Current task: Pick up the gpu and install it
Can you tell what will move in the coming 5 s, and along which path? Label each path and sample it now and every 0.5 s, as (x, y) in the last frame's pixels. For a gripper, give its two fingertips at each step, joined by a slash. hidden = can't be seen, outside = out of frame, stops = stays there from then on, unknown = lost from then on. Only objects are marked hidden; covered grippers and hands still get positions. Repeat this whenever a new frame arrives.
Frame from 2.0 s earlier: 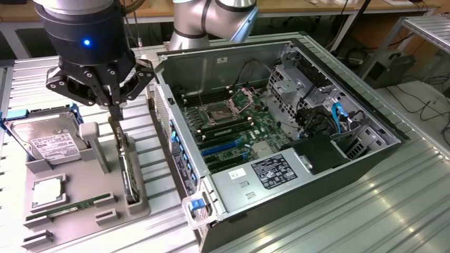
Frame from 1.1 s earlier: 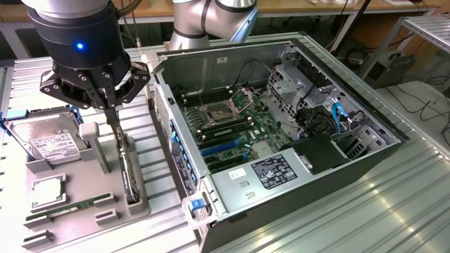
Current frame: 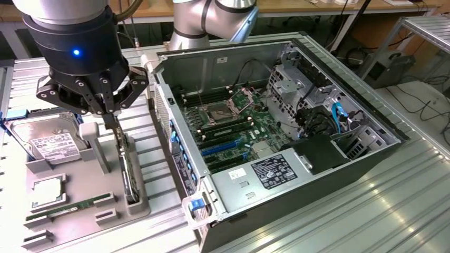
gripper: (114, 125)/(114, 125) (121, 128)/(107, 131) (124, 130)/(106, 133) (125, 132)/(107, 136) (126, 134)/(109, 138) (127, 136)/(110, 140) (128, 139)/(111, 143) (129, 141)/(113, 145) (129, 142)/(113, 146) (130, 145)/(114, 149) (131, 149)/(115, 152)

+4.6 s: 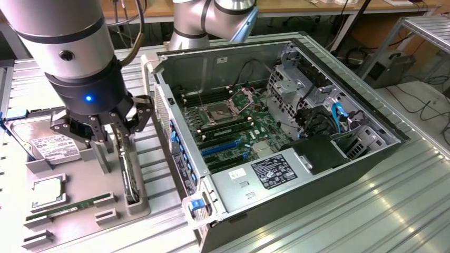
gripper: (130, 146)/(114, 150) (131, 149)/(115, 153) (131, 155)/(116, 158) (132, 158)/(116, 162) (132, 161)/(117, 165) (133, 165)/(118, 168) stops

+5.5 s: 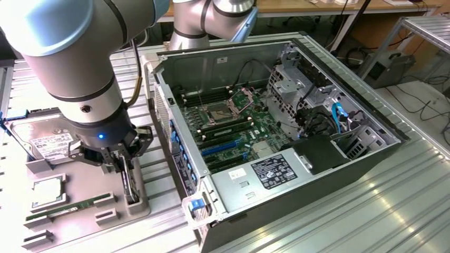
graphics card: (127, 166) (127, 166) (127, 166) (127, 166) (127, 165) (127, 163) (126, 160) (126, 153) (125, 145) (126, 138) (131, 129)
gripper: (133, 166)/(120, 170) (131, 167)/(122, 170) (130, 168)/(121, 170) (129, 167)/(120, 170) (129, 166)/(120, 168) (130, 163)/(121, 166) (130, 159)/(121, 162) (130, 151)/(121, 154) (130, 141)/(120, 143) (132, 132)/(121, 135) (135, 125)/(124, 127)

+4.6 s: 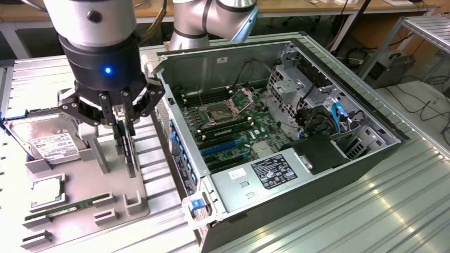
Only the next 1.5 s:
graphics card: (127, 136) (132, 127) (145, 117) (165, 106)
gripper: (132, 131)/(122, 133) (136, 122)/(125, 125) (145, 112)/(133, 114) (166, 99)/(154, 101)

